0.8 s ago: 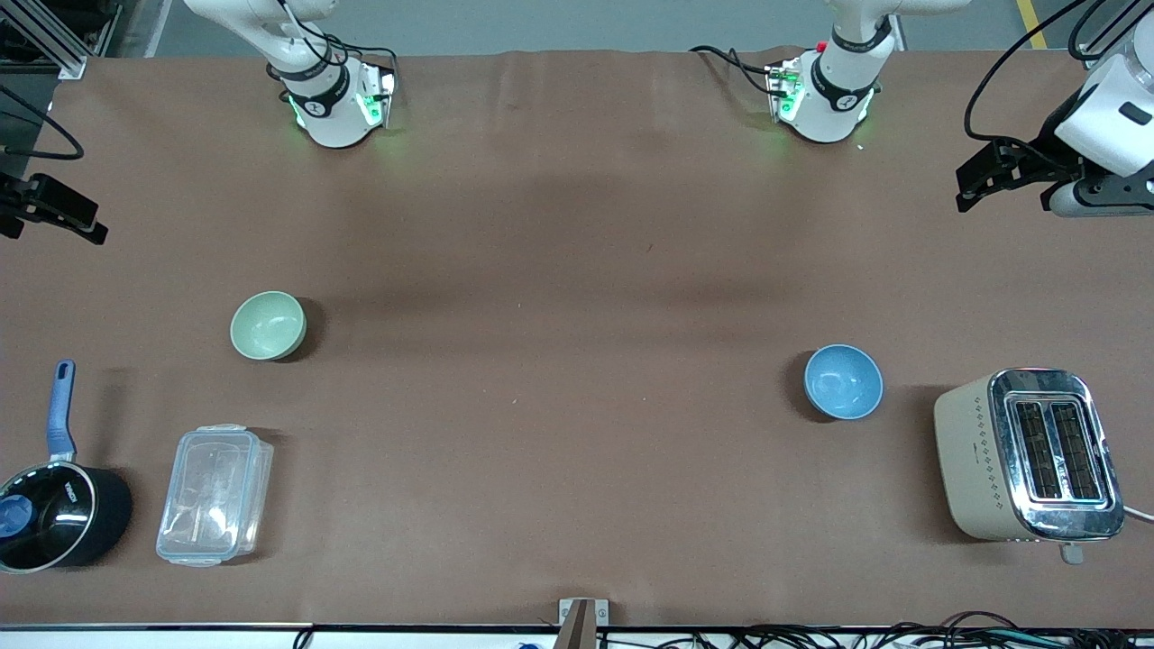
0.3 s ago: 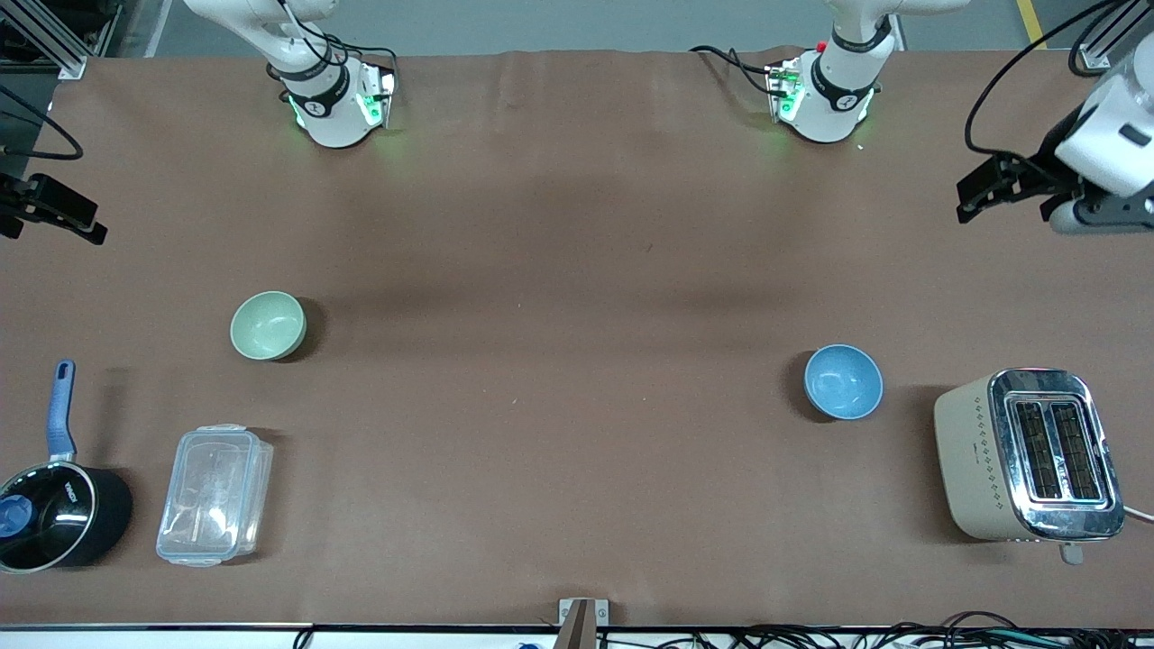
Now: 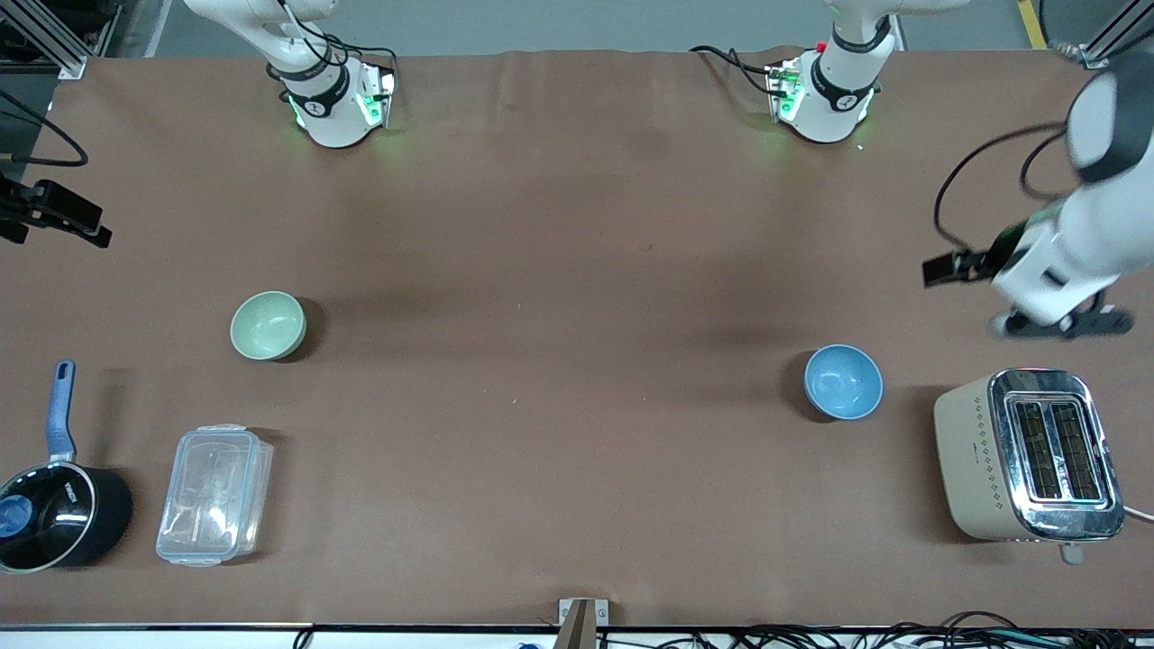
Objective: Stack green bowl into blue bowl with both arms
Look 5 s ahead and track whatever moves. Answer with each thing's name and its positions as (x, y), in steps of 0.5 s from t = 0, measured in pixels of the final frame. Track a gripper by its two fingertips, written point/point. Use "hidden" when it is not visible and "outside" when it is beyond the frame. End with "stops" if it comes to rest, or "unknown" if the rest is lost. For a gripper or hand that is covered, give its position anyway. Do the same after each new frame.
green bowl: (269, 324) (269, 324) (269, 324) (269, 324) (270, 321) (322, 318) (418, 325) (461, 330) (470, 330) (502, 321) (537, 320)
blue bowl: (842, 382) (842, 382) (842, 382) (839, 382) (789, 396) (689, 383) (586, 358) (549, 348) (539, 344) stops
robot's left gripper: (929, 281)/(995, 278) (893, 363)/(946, 357) (861, 385)/(909, 381) (867, 384)/(882, 383) (841, 399)/(843, 399) (724, 375)/(727, 374) (609, 346)/(611, 345) (566, 333)/(568, 332) (545, 337)/(568, 330) (642, 395)/(694, 377) (812, 378)/(877, 364)
robot's right gripper: (30, 237)/(107, 241) (90, 306)/(151, 303) (190, 319)/(239, 317) (223, 322)/(258, 321) (243, 322)/(247, 322) (250, 318)/(253, 318) (410, 315)/(412, 315) (431, 333)/(434, 333) (432, 333)/(435, 334) (466, 322)/(468, 322) (508, 318)/(510, 318)

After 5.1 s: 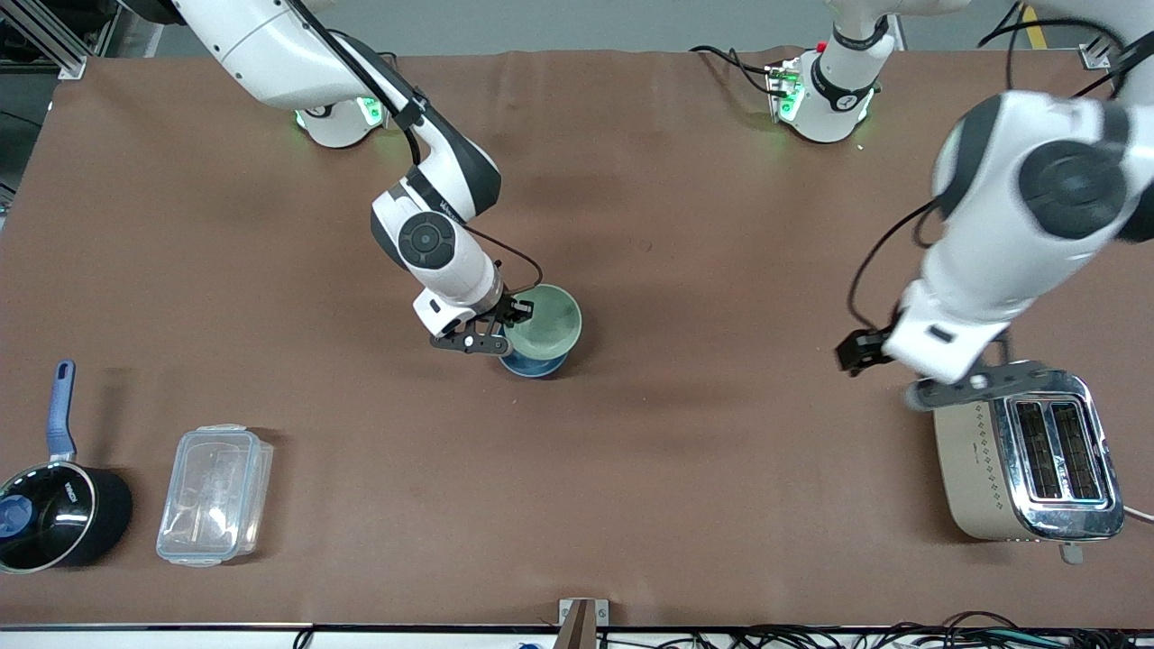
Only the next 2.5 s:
robot's left gripper: (856, 369)/(926, 356) (966, 300)/(1046, 289) (1020, 242)/(1105, 234) (1023, 216)/(1107, 208) (1000, 222)/(1080, 217) (993, 227)/(1071, 223)
robot's right gripper: (507, 321)/(510, 321) (498, 329)/(500, 329) (495, 334)/(498, 334) (479, 336)/(509, 339) (327, 331)/(385, 346) (105, 284)/(179, 295)

